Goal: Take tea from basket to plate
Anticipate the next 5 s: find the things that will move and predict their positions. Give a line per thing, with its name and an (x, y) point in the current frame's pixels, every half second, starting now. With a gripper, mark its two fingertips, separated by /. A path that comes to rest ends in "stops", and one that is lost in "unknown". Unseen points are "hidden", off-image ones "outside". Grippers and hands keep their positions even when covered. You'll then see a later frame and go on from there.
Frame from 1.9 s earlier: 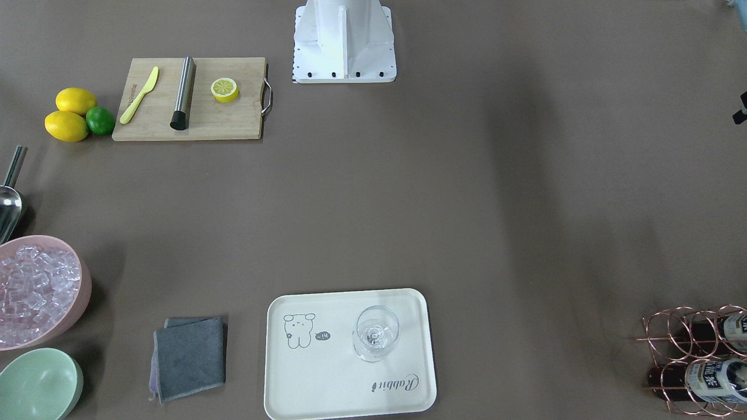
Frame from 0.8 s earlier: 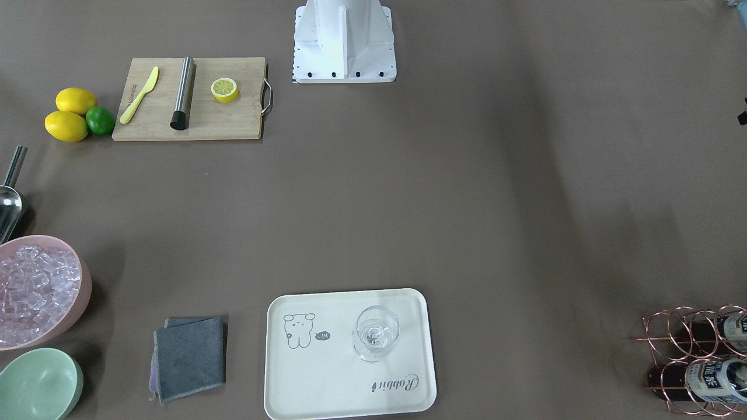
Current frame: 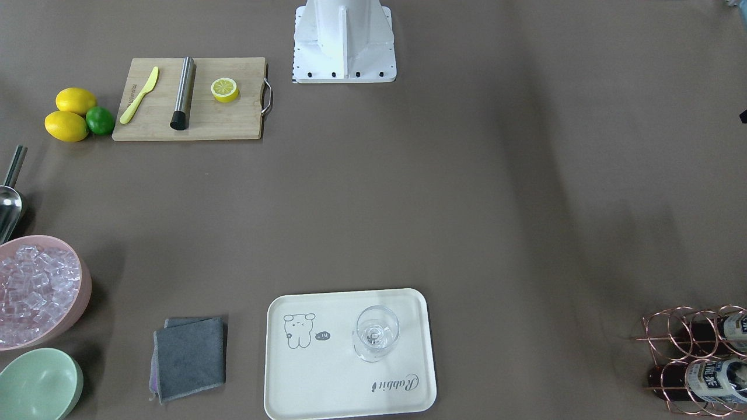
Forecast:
robot's right gripper: outside outside outside outside outside outside outside outside (2, 167)/outside (69, 140)/(31, 188) (164, 116)/(143, 164)

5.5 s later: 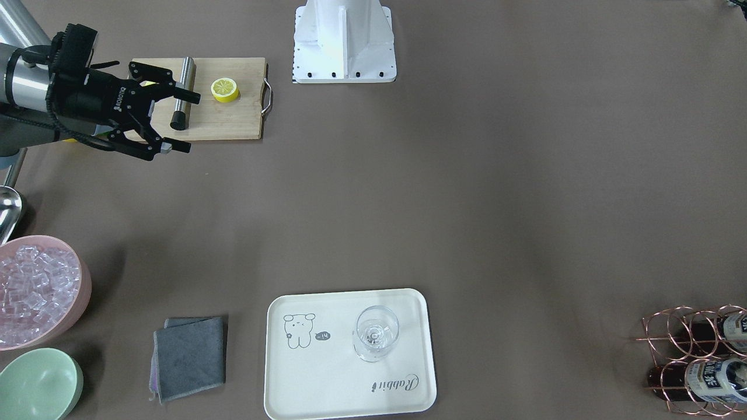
copper wire basket: (704, 360) (684, 314) (665, 267) (591, 228) (470, 196) (356, 166) stops
tea bottle with white cap: (703, 380) (669, 334) (635, 288) (555, 249) (433, 217) (318, 187) (315, 187) stops
tea bottle with white cap: (721, 334) (698, 284) (674, 235) (598, 196) (476, 166) (362, 138) (356, 139) stops
tea bottle with white cap: hidden hidden (718, 254) (651, 239) (526, 209) (408, 180) (404, 175) (400, 169) stops
robot's left gripper: outside outside outside (660, 164)/(671, 175) (457, 100)/(462, 109) (375, 99)/(378, 108) (345, 107)/(347, 116) (340, 106)/(343, 115) (343, 107)/(346, 116) stops
robot's right gripper: (202, 102)/(192, 147) (218, 86)/(215, 129) (212, 89)/(208, 133) (200, 89)/(194, 135) (193, 87)/(185, 134) (192, 87)/(184, 134) (191, 88)/(183, 134) (192, 88)/(183, 135) (193, 95)/(184, 142) (215, 123)/(201, 170) (271, 130)/(258, 176)

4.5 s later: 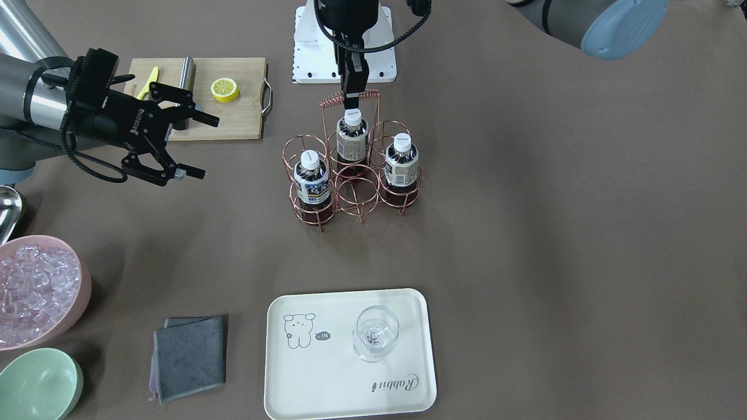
copper wire basket: (351, 169) (351, 169) (351, 169) (351, 169) (351, 169) (352, 171) (352, 173) (353, 173) (353, 173) (379, 177) (433, 185)
tea bottle with white cap: (312, 187) (312, 187) (312, 187) (312, 187) (311, 187) (310, 190) (308, 192) (293, 192) (277, 191) (269, 221) (266, 283)
tea bottle with white cap: (353, 142) (353, 143) (353, 144) (353, 144) (352, 144) (351, 145) (350, 146) (350, 146) (349, 147) (377, 151) (434, 159)
tea bottle with white cap: (402, 169) (402, 169) (402, 169) (402, 169) (402, 169) (402, 169) (402, 168) (402, 168) (402, 168) (430, 177) (487, 194)
robot's left gripper: (347, 107)/(350, 116) (349, 108)/(351, 117) (350, 110)/(352, 119) (348, 110)/(351, 119) (347, 109)/(350, 118) (351, 112)/(354, 121) (354, 114)/(357, 123) (355, 114)/(357, 123) (354, 114)/(357, 123) (366, 112)/(370, 121) (440, 100)/(445, 110)
robot's right gripper: (218, 124)/(204, 171) (273, 129)/(261, 176) (304, 127)/(296, 168) (314, 131)/(307, 170) (321, 135)/(315, 170) (319, 148)/(314, 171) (313, 159)/(309, 174) (311, 144)/(306, 159) (298, 127)/(290, 146) (223, 193)/(205, 215) (182, 317)/(155, 341)

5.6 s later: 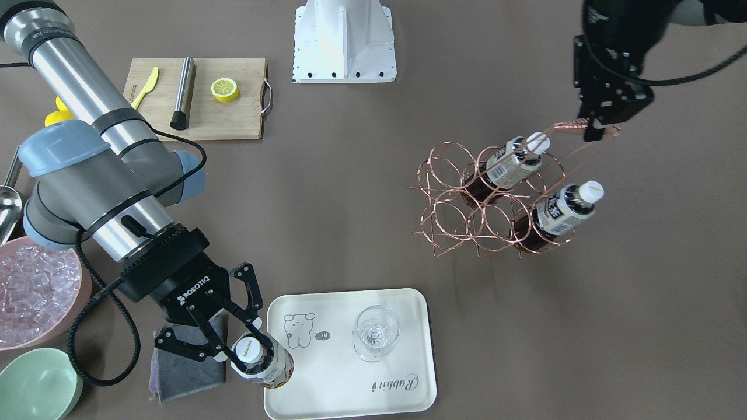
copper wire basket: (500, 196) (586, 248) (673, 300) (693, 319) (696, 329) stops
tea bottle with white cap: (264, 360) (280, 352) (296, 343) (301, 342) stops
tea bottle with white cap: (505, 169) (596, 221) (687, 272) (709, 289) (715, 297) stops
tea bottle with white cap: (558, 216) (642, 271) (726, 325) (743, 344) (745, 354) stops
robot's left gripper: (586, 137)/(593, 148) outside outside outside outside outside outside outside outside outside outside
robot's right gripper: (261, 349)/(241, 367) (290, 336)/(272, 353) (297, 331)/(280, 346) (299, 328)/(282, 344) (303, 316)/(265, 350) (287, 297)/(236, 347) (217, 292)/(159, 345) (104, 225)/(44, 263) (10, 167)/outside outside outside

